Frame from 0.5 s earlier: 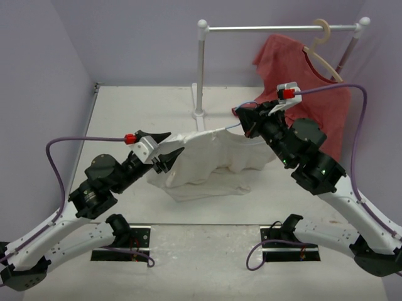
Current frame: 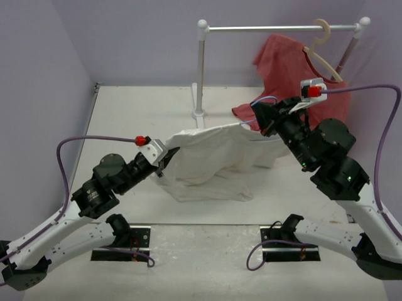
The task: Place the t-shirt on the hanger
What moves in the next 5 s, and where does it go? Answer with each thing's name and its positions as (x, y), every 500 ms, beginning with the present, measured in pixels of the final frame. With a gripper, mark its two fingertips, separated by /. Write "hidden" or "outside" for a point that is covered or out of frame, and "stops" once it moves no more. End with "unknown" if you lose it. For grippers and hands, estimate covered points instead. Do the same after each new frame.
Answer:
white t-shirt: (217, 160) (219, 159) (222, 157) (221, 155) (225, 157) (230, 160) (228, 163) (208, 166) (207, 170) (214, 174) (239, 161)
blue wire hanger: (258, 126) (258, 123) (259, 119) (257, 116) (254, 115) (251, 116) (241, 120) (214, 133) (212, 137) (217, 138) (271, 114)
robot's left gripper: (178, 146)/(179, 147) (174, 145)/(174, 145) (161, 138)/(161, 138) (152, 136)/(152, 136) (131, 102)/(160, 119) (222, 105)/(232, 129) (230, 123)/(230, 123) (195, 129)/(195, 129) (199, 134)/(199, 134) (208, 134)/(208, 134) (184, 61)/(203, 90)
robot's right gripper: (254, 102)/(254, 102) (267, 99)/(268, 99) (267, 97)/(267, 97) (264, 93)/(264, 93) (259, 84)/(259, 83) (248, 92)/(248, 92) (239, 100)/(244, 98) (259, 143)/(283, 122) (255, 173)/(270, 147) (243, 157)/(243, 156) (272, 149)/(273, 149)

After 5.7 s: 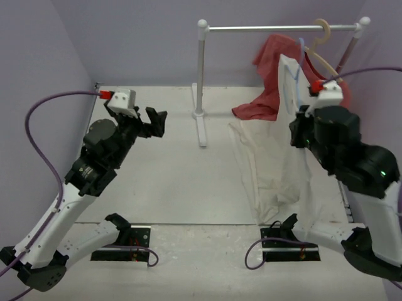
white t-shirt: (278, 154) (256, 124) (250, 120) (247, 124) (246, 129) (245, 135) stops
blue wire hanger: (296, 91) (269, 62) (262, 60) (257, 59) (253, 61) (248, 66) stops
robot's left gripper: (139, 107)/(165, 112) (142, 152)/(164, 159) (143, 151)/(165, 158) (146, 153)/(167, 160) (147, 153)/(168, 161) (147, 153)/(168, 161) (116, 156)/(140, 151) (98, 154)/(121, 144) (101, 151)/(125, 143) (106, 151)/(130, 145) (106, 151)/(130, 145)
robot's right gripper: (293, 122)/(293, 122) (268, 81)/(269, 81) (253, 104)/(254, 104) (248, 82)/(249, 82) (243, 81)/(243, 82) (230, 86)/(249, 90) (258, 91)/(282, 95) (305, 155)/(333, 157) (299, 163)/(325, 167) stops

